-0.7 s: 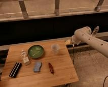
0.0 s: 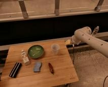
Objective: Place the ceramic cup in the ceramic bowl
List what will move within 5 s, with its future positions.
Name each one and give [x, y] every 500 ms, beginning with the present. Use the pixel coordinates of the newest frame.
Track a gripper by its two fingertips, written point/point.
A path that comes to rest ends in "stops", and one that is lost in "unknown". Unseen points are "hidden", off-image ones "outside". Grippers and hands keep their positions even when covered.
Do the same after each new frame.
translucent white cup: [55, 49] [55, 49] [55, 49] [55, 49] [55, 49] [55, 49] [56, 49] [58, 49] [59, 46] [58, 43] [50, 45]
robot's right gripper: [65, 44]/[75, 43] [65, 44]/[75, 43] [65, 44]/[75, 43] [62, 44]/[72, 42] [57, 46]/[67, 42] [55, 47]/[64, 44] [55, 48]/[62, 46] [58, 48]/[60, 48] [61, 46]/[62, 45] [59, 42]/[59, 42] [48, 46]/[49, 45]

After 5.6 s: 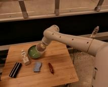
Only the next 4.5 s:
translucent white cup: [41, 48] [43, 49] [40, 47] [37, 44] [37, 47] [37, 49] [37, 49] [37, 49] [37, 50] [38, 50]
robot's right gripper: [42, 47]/[42, 46] [43, 48]/[44, 47] [42, 46]/[42, 45] [37, 43]/[37, 42] [37, 45]/[37, 45] [37, 47]/[38, 46] [37, 48]/[38, 46] [35, 50]/[39, 44] stops

